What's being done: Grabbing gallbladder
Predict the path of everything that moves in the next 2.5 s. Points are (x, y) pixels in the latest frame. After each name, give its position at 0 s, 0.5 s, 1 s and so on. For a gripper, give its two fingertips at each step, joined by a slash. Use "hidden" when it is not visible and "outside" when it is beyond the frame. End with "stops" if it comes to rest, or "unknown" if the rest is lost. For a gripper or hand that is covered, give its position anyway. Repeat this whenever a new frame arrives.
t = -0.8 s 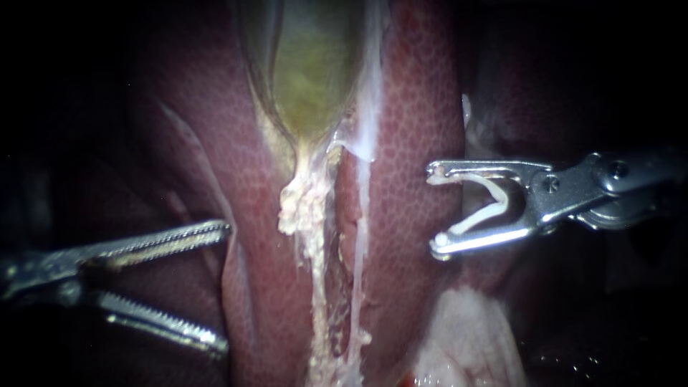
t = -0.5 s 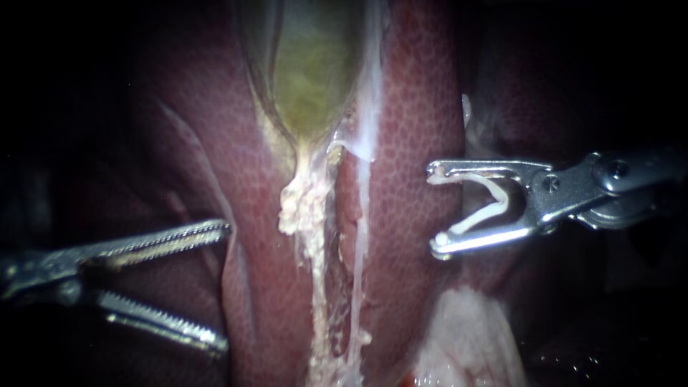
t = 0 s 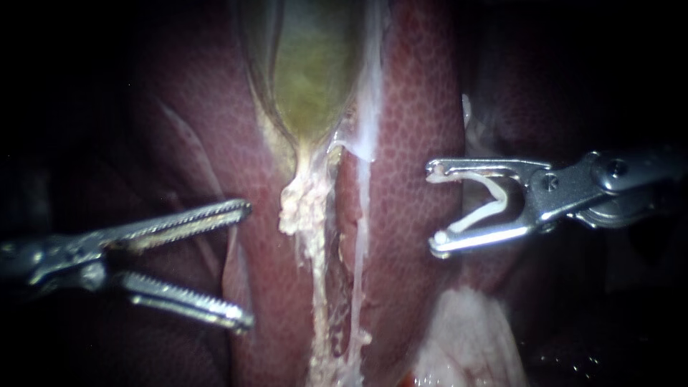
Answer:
green gallbladder: (310, 86) (310, 86) (311, 86) (312, 86) (301, 86) (290, 86)
left gripper: (248, 207)/(252, 322) (282, 178)/(292, 286) (299, 176)/(307, 240) (312, 182)/(315, 191) (269, 171)/(272, 180) (226, 160)/(229, 169)

